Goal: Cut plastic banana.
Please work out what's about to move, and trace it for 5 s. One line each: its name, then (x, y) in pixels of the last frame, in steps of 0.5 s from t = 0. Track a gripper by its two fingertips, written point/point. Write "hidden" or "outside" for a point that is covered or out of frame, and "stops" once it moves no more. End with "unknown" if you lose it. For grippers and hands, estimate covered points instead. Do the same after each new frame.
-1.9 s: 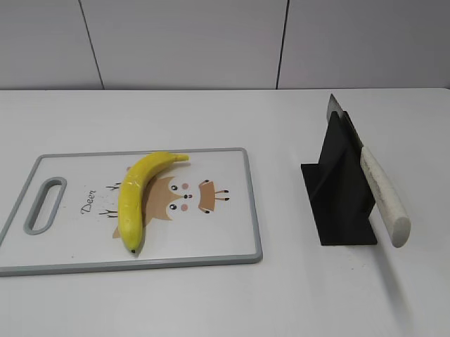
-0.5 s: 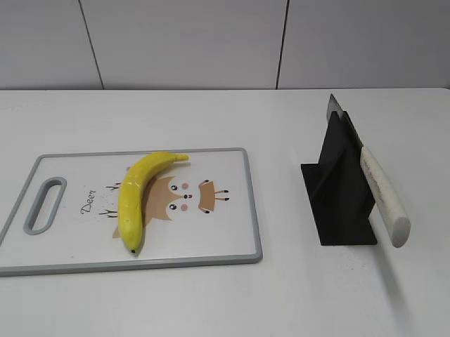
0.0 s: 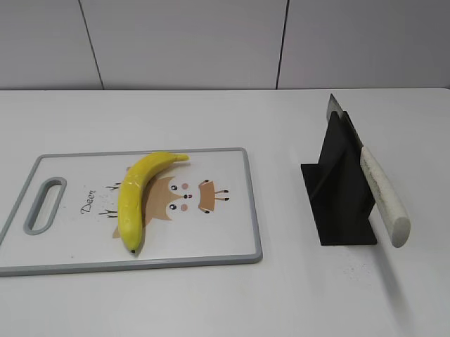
white-handled knife: (367, 168) (367, 168) (367, 168) (367, 168) (367, 168) (367, 168) (367, 168) (369, 167) (383, 144) (389, 114) (323, 77)
robot's right gripper: outside outside outside outside (367, 156)/(419, 151) (358, 209)/(409, 206) (359, 205)/(399, 203) (371, 216)/(387, 215) (385, 189)/(402, 188) (415, 136)/(432, 134) (358, 89)/(366, 79)

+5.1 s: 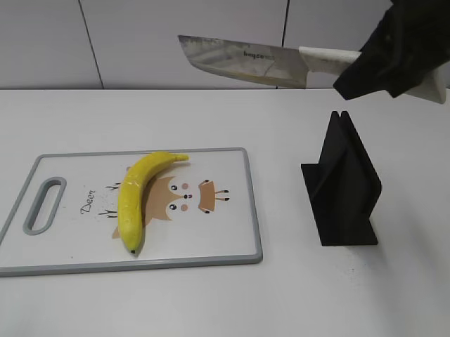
white-handled knife: (307, 67) (232, 94) (176, 98) (177, 111) (180, 131) (184, 165) (187, 168) (181, 138) (189, 126) (224, 97) (268, 55)
robot's left gripper: outside outside (85, 86)/(81, 129) (99, 116)/(99, 122) (110, 146)/(110, 147) (125, 178)/(125, 179) (130, 182)/(130, 182) (117, 153)/(117, 153) (94, 77)/(97, 119) outside/(24, 59) outside
robot's right gripper: (343, 89)/(351, 78) (286, 107)/(287, 96) (224, 108)/(224, 98) (221, 117)/(220, 108) (223, 139)/(223, 130) (227, 180)/(227, 172) (232, 197)/(232, 188) (229, 162)/(229, 153) (242, 136)/(240, 127) (246, 104)/(252, 96) (280, 65)/(293, 61)

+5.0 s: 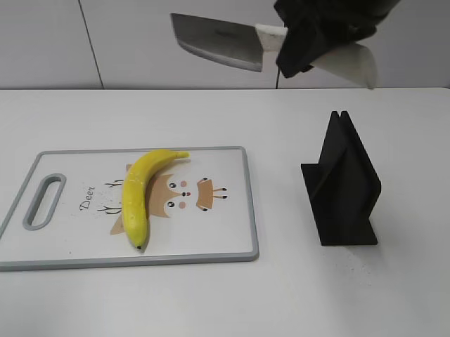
white-handled knife: (271, 51) (331, 91) (376, 124) (376, 139) (378, 144) (374, 152) (367, 165) stops
robot's right gripper: (288, 66)/(301, 62) (364, 116)/(381, 114) (377, 142)/(394, 141) (374, 163)/(390, 163) (373, 162)/(389, 163) (368, 171)/(385, 172) (346, 176)/(399, 177) (422, 193)/outside outside outside outside

